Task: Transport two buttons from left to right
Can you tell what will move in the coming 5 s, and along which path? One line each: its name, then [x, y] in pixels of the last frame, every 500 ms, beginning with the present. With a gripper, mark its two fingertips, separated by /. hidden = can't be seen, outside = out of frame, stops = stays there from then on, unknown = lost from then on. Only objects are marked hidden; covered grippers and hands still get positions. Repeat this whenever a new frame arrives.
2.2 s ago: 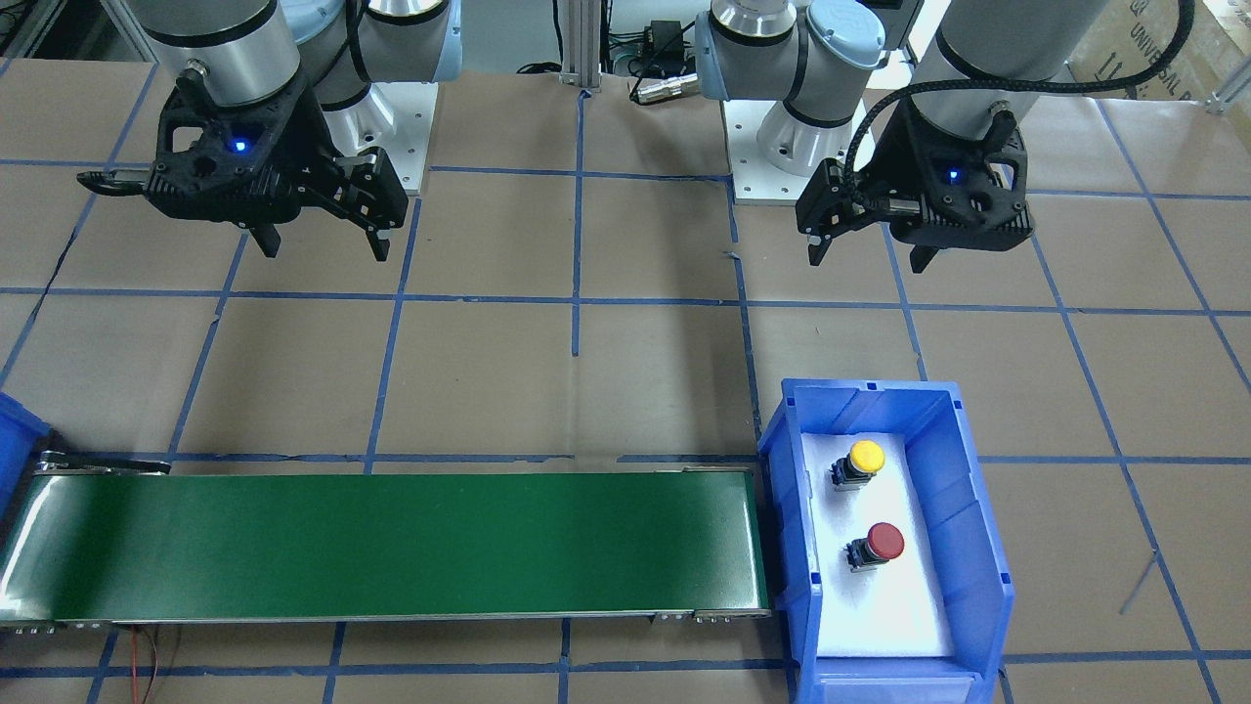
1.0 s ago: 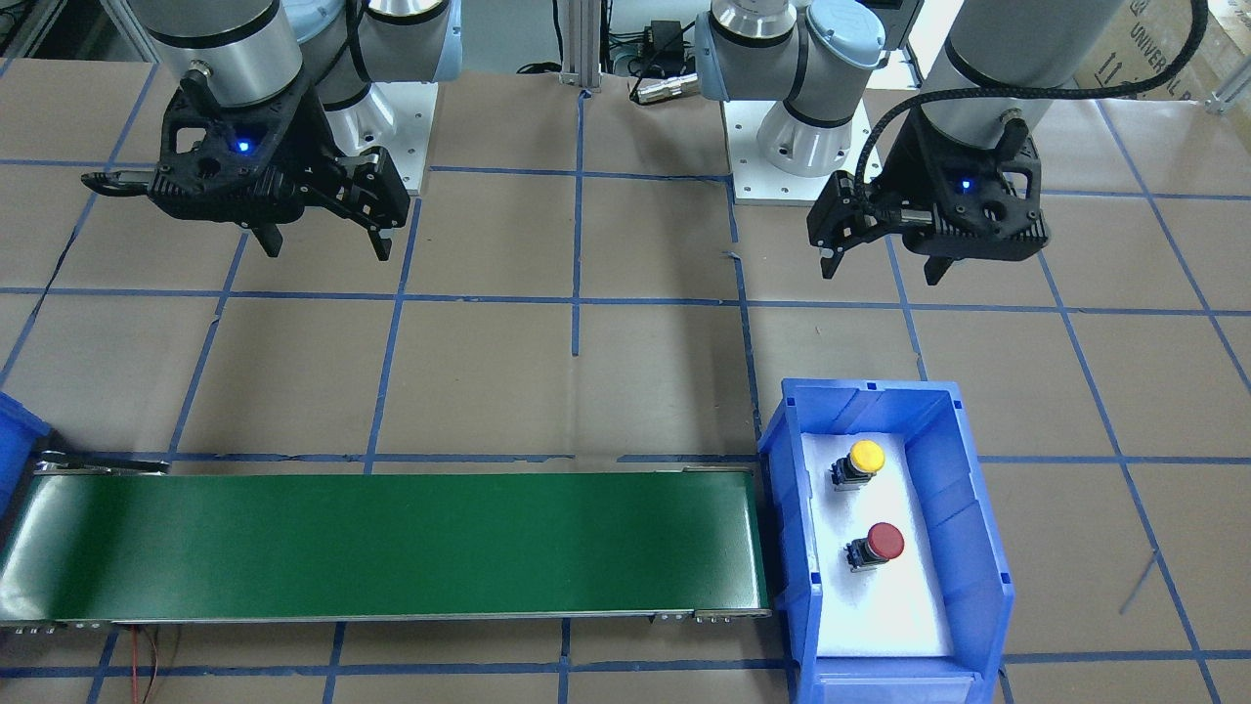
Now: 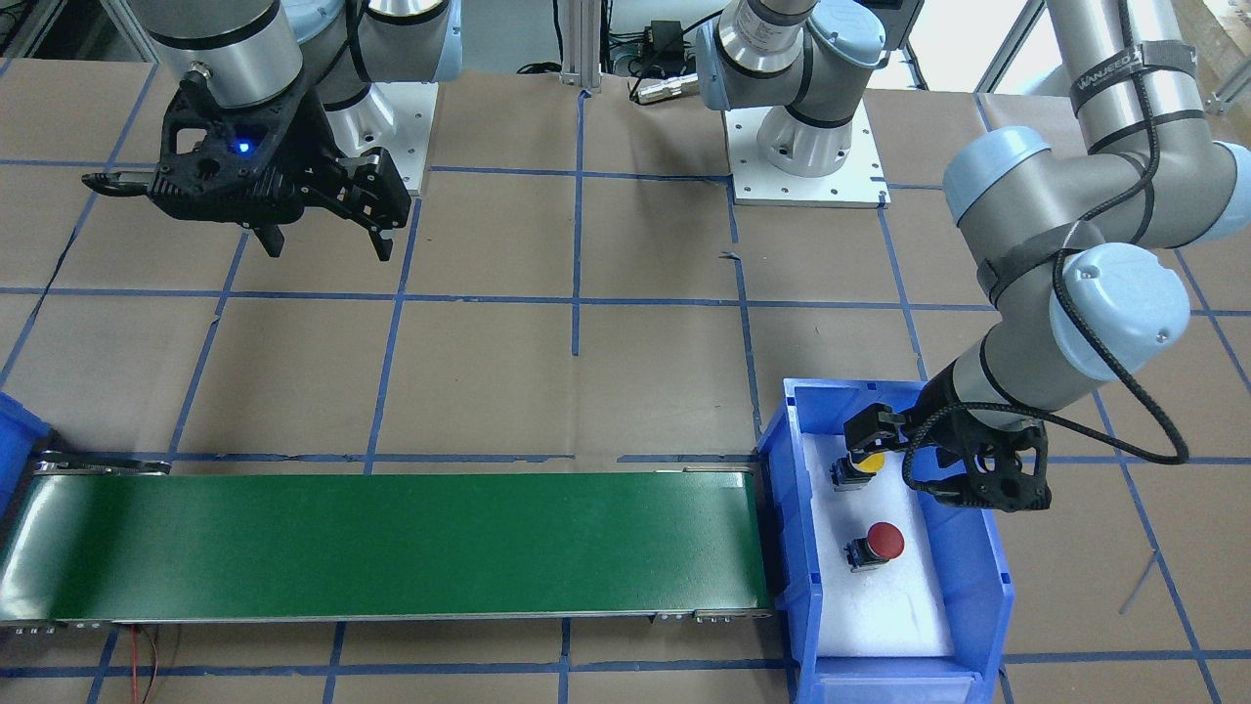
yellow push button: [858, 465] [858, 465] [858, 464] [858, 463] [849, 458] [827, 450] [787, 466] [734, 507] [729, 534] [719, 533] [708, 532]
robot's left gripper: [935, 457]/[857, 453] [905, 457]/[833, 454] [895, 463]/[827, 464] [878, 461]/[836, 465] [883, 460]/[857, 462] [875, 447]/[846, 448] [778, 453]/[748, 454] [740, 514]/[710, 515] [736, 533]/[706, 534] [732, 524]/[703, 525] [758, 512]/[687, 512]

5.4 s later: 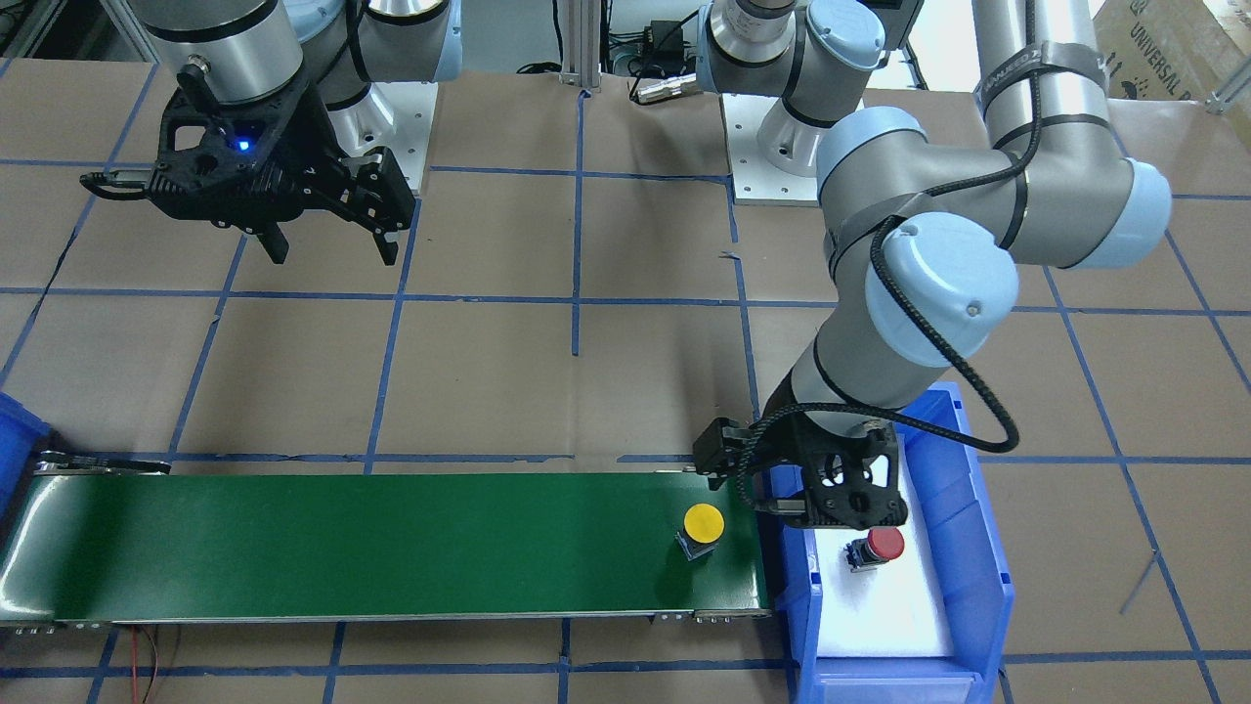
yellow push button: [700, 532] [691, 532] [683, 532] [673, 532] [661, 532] [647, 533] [634, 533] [622, 534] [613, 534] [602, 534] [592, 534]
red push button: [876, 546] [876, 546] [876, 546] [876, 546] [876, 546] [876, 524] [877, 499] [845, 481] [758, 477] [729, 489] [723, 508]
robot's left gripper: [803, 482]/[719, 482] [948, 504]/[861, 498] [935, 516]/[858, 511] [924, 530]/[850, 525] [918, 549]/[851, 544] [901, 548]/[864, 545] [917, 529]/[884, 526] [849, 467]/[813, 465] [757, 469]/[722, 468] [739, 499]/[704, 500] [734, 528]/[700, 529]
robot's right gripper: [393, 257]/[293, 256] [391, 260]/[292, 259] [385, 262]/[285, 261] [384, 264]/[281, 268] [379, 268]/[275, 274] [370, 270]/[266, 275] [351, 271]/[246, 275] stops

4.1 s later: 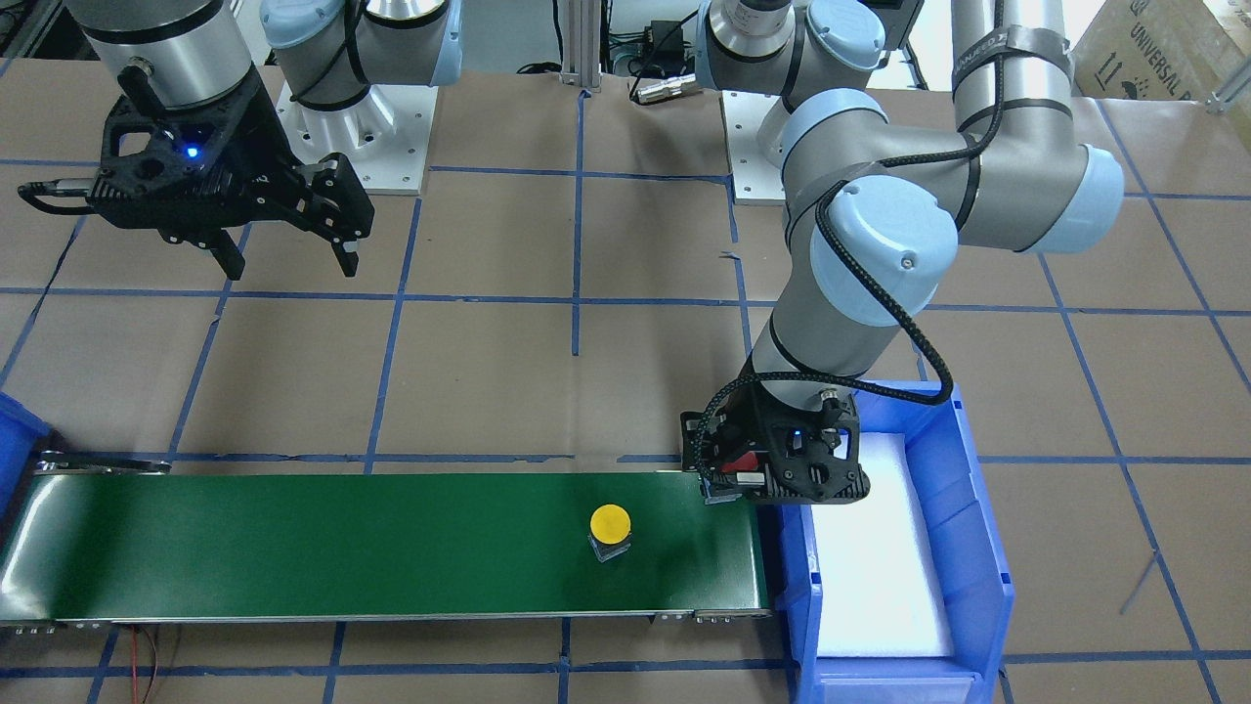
yellow push button: [610, 534] [599, 534] [589, 534] [578, 534] [567, 534] [556, 534] [545, 534] [533, 534] [521, 534] [510, 534] [498, 534]
red push button: [733, 475] [727, 494] [722, 513] [716, 528] [710, 530] [704, 532] [697, 534] [684, 534] [670, 534] [659, 534] [648, 534]
robot's left gripper: [747, 479]/[712, 479] [737, 510]/[703, 510] [733, 530]/[700, 530] [732, 529]/[698, 529] [731, 537]/[697, 537] [727, 534]/[693, 532] [749, 524]/[681, 520] [811, 443]/[725, 440] [891, 293]/[803, 295] [921, 259]/[831, 265] [903, 268]/[815, 273]

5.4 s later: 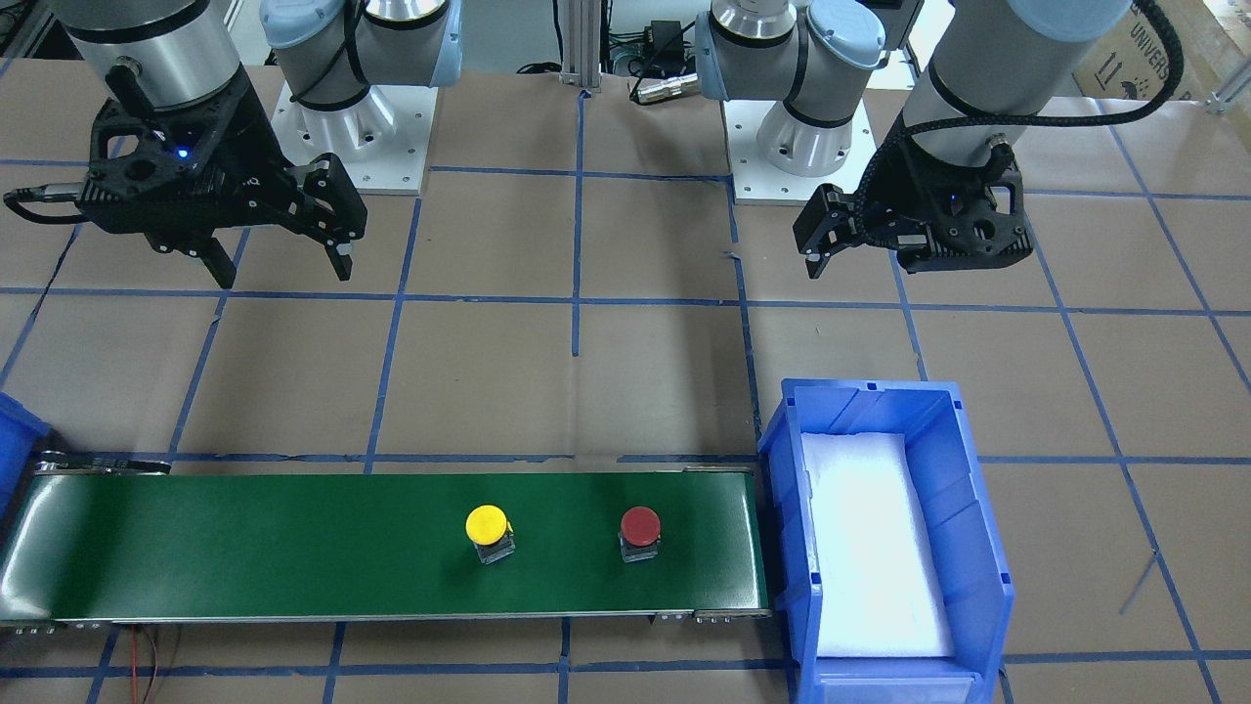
yellow push button: [489, 534] [478, 534] [467, 534] [456, 534] [442, 536] [425, 536] [411, 536] [400, 536] [386, 536] [372, 536] [361, 536]
red push button: [639, 534] [628, 534] [616, 534] [604, 534] [590, 534] [576, 534] [563, 534] [551, 535] [538, 536] [524, 536] [513, 536]
robot's right gripper: [348, 272]/[241, 280] [349, 271]/[242, 280] [349, 271]/[242, 280] [348, 273]/[241, 281] [348, 272]/[241, 280] [348, 271]/[242, 279] [349, 263]/[243, 271] [328, 263]/[220, 265] [284, 306]/[173, 304] [220, 379]/[104, 395] [178, 419]/[74, 482]

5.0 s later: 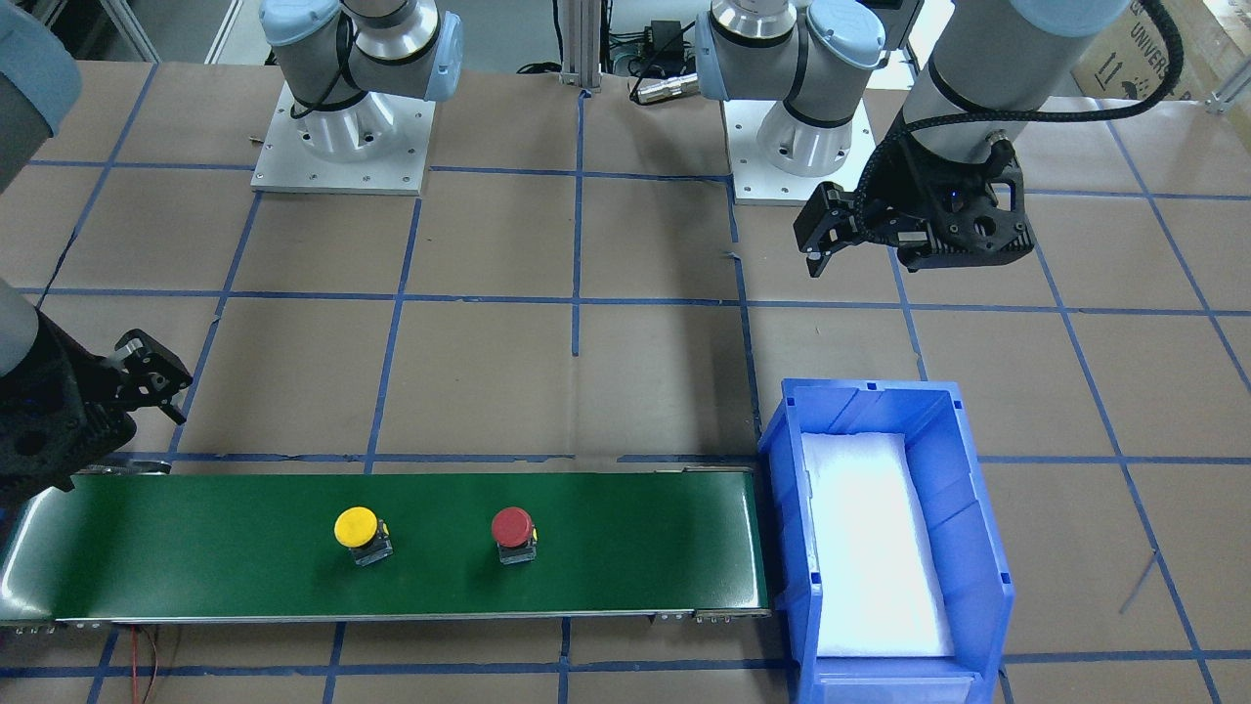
yellow push button: [362, 536] [348, 536] [333, 536] [320, 536] [306, 536] [293, 536] [280, 536] [267, 536] [256, 536] [241, 537] [225, 538]
red push button: [514, 536] [500, 536] [486, 536] [473, 536] [460, 536] [447, 536] [434, 537] [422, 538] [410, 538] [394, 538] [377, 538]
robot's right gripper: [179, 417]/[73, 477] [150, 437]/[59, 513] [149, 437]/[67, 511] [157, 447]/[81, 524] [133, 466]/[74, 553] [129, 468]/[72, 555] [127, 467]/[69, 554] [128, 467]/[70, 554] [133, 469]/[76, 555] [131, 480]/[80, 568] [124, 489]/[76, 579]

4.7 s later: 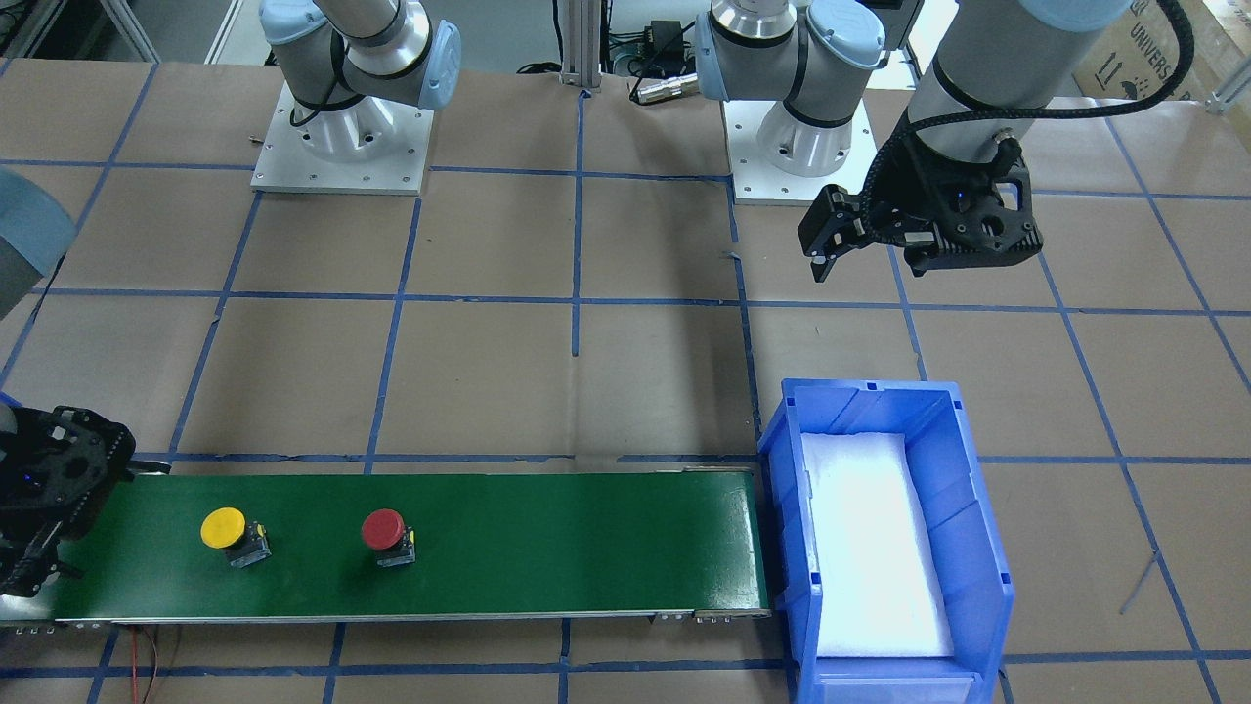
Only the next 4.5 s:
yellow push button: [235, 538] [219, 538] [206, 538] [190, 538] [179, 538] [164, 538] [148, 538] [136, 538] [126, 539] [56, 536]
red push button: [387, 538] [371, 538] [358, 538] [345, 538] [334, 538] [319, 538] [303, 538] [291, 538] [280, 539] [261, 540]
robot's right gripper: [126, 486]/[77, 575] [124, 490]/[77, 580] [120, 502]/[76, 593] [117, 500]/[80, 591] [135, 489]/[109, 577] [140, 486]/[114, 573] [141, 487]/[115, 574] [141, 489]/[116, 575] [137, 498]/[116, 569] [96, 519]/[84, 553]

